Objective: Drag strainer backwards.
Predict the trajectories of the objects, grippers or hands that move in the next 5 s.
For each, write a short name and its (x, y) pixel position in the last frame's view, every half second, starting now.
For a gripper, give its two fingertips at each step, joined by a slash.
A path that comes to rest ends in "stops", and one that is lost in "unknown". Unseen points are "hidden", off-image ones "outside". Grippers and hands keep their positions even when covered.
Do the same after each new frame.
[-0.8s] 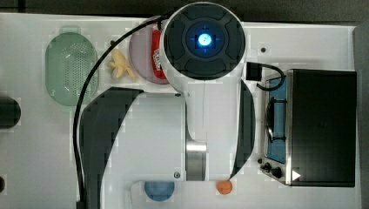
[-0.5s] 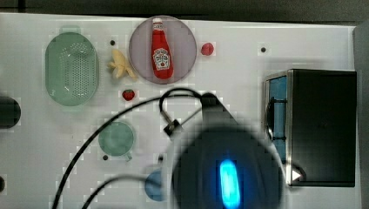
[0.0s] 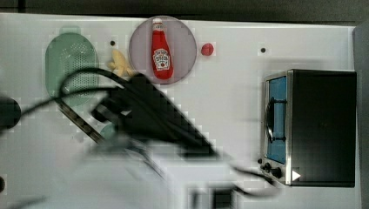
green oval strainer: (72, 69) (72, 69) (72, 69) (72, 69) (71, 69) (71, 73) (71, 78) (73, 90) (74, 106) (74, 121) (73, 134)
gripper: (168, 141)/(129, 101) (98, 121)/(76, 94) (82, 108)/(73, 81) (63, 85)/(63, 58) (82, 92)/(85, 68) (81, 97)/(84, 74) (79, 102)/(81, 80) (79, 116)/(81, 94) (81, 133)/(82, 111) (76, 151)/(77, 128) (69, 162)/(70, 139)

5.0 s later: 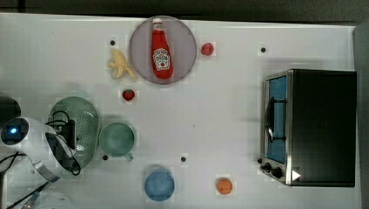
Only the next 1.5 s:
green oval strainer: (73, 133) (72, 141) (72, 149) (72, 149)
gripper: (70, 162)/(70, 138) (72, 175)/(72, 152) (62, 176)/(61, 150) (62, 149)/(49, 116)

